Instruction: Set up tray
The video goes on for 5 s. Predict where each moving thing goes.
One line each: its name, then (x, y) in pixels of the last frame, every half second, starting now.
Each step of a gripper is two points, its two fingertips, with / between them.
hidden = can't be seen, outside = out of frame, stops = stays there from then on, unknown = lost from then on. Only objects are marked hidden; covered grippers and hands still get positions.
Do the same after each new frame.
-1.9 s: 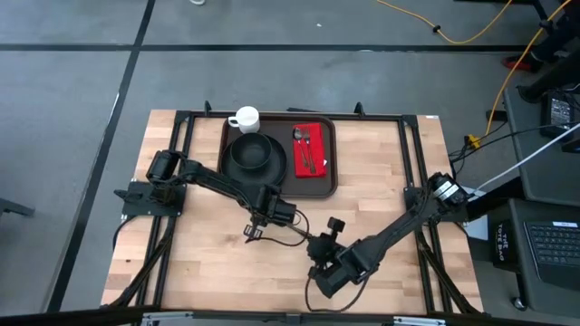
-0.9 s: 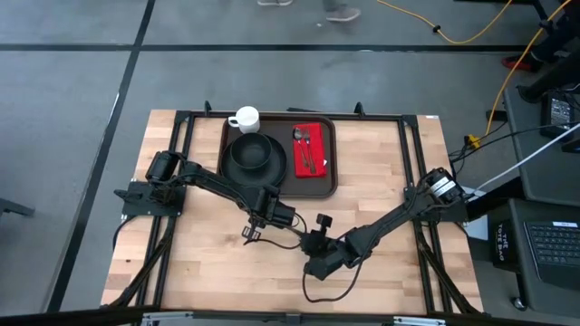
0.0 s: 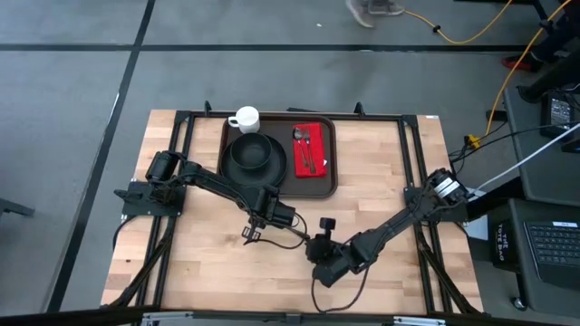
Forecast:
robot's right gripper: (306, 243)/(306, 241) (306, 245)/(308, 236) (309, 246)/(312, 234) (302, 245)/(306, 233) (294, 239)/(297, 227) (289, 237)/(292, 225) (286, 235)/(289, 223) (282, 235)/(285, 224) (282, 233)/(285, 225) stops

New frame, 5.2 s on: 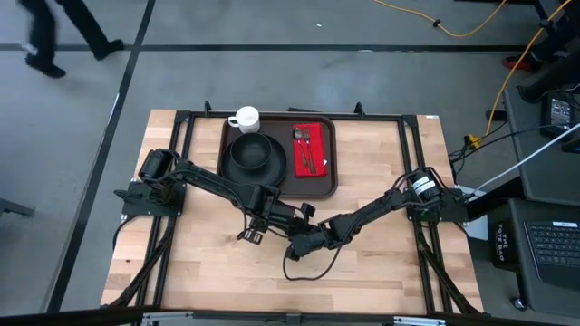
metal table knife: (283, 227) (278, 227) (274, 226) (281, 208) (286, 194) (300, 170) (306, 149) (312, 132) (316, 128) (317, 135) (318, 142)
robot's left gripper: (269, 214)/(266, 222) (263, 211)/(257, 220) (252, 203)/(249, 210) (239, 197)/(237, 204) (228, 192)/(227, 198) (227, 191)/(226, 197) (227, 173)/(228, 178) stops
robot's right gripper: (282, 230)/(283, 227) (282, 233)/(283, 230) (282, 231)/(283, 229) (284, 211)/(285, 209) (291, 203)/(293, 201) (305, 183)/(307, 182) (309, 160)/(311, 159) (312, 142)/(315, 141) (320, 133)/(323, 133) (315, 145)/(318, 145) (316, 151)/(318, 150)

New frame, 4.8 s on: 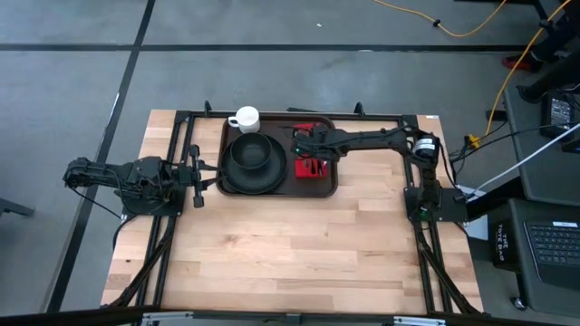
robot's left gripper: (227, 170)/(227, 176) (227, 170)/(227, 176) (227, 170)/(227, 176) (227, 170)/(227, 176) (227, 170)/(227, 176) (227, 170)/(227, 176) (226, 170)/(227, 176) (227, 171)/(227, 176) (220, 177)/(220, 178) (227, 190)/(227, 191) (228, 190)/(227, 190)
robot's right gripper: (316, 150)/(319, 150) (316, 150)/(318, 150) (316, 151)/(318, 151) (316, 153)/(318, 153) (316, 150)/(319, 150) (317, 148)/(320, 148) (315, 147)/(321, 147) (314, 143)/(322, 141) (323, 144)/(323, 144) (320, 174)/(320, 173) (320, 176)/(320, 175)

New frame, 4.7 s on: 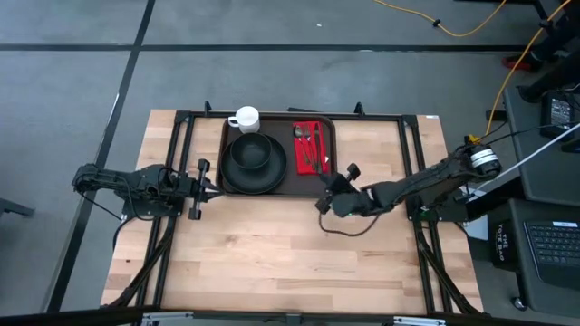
robot's left gripper: (227, 193)/(227, 193) (229, 182)/(229, 182) (229, 169)/(229, 169) (229, 168)/(229, 168) (229, 166)/(229, 166) stops
robot's right gripper: (320, 177)/(320, 177) (321, 174)/(321, 174) (320, 173)/(320, 173) (346, 172)/(346, 172) (351, 176)/(351, 176) (349, 182)/(349, 180) (349, 191)/(349, 189) (362, 201)/(362, 199) (369, 206)/(368, 204) stops

